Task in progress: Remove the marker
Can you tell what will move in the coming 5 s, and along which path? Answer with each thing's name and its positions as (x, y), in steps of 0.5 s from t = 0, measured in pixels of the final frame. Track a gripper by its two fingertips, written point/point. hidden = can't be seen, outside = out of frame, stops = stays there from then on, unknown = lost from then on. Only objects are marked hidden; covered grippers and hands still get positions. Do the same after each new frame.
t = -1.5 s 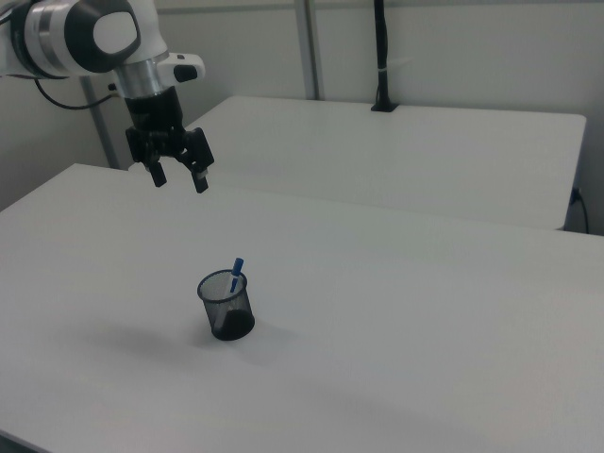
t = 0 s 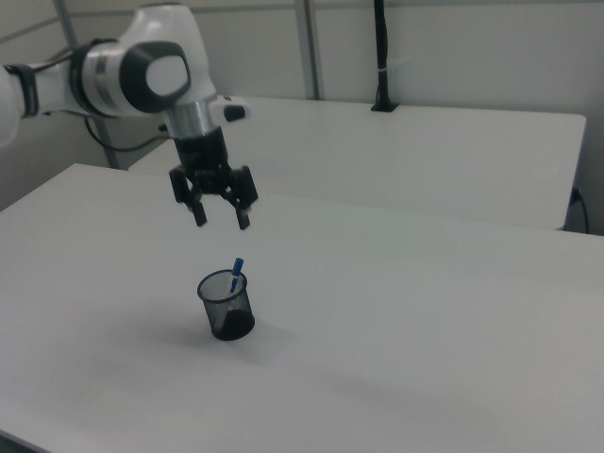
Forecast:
blue and white marker: (228, 293) (228, 293) (228, 293) (232, 290) (236, 286) (210, 262) (185, 256) (176, 286) (175, 306) (187, 310) (200, 314)
gripper: (244, 226)/(205, 223) (251, 260)/(229, 258) (253, 267)/(233, 264) (245, 270)/(235, 268) (244, 265)/(236, 264) (230, 221)/(223, 219) (174, 222)/(167, 220) (167, 256)/(161, 254) (184, 261)/(157, 253) (196, 222)/(163, 216) (206, 192)/(170, 187)

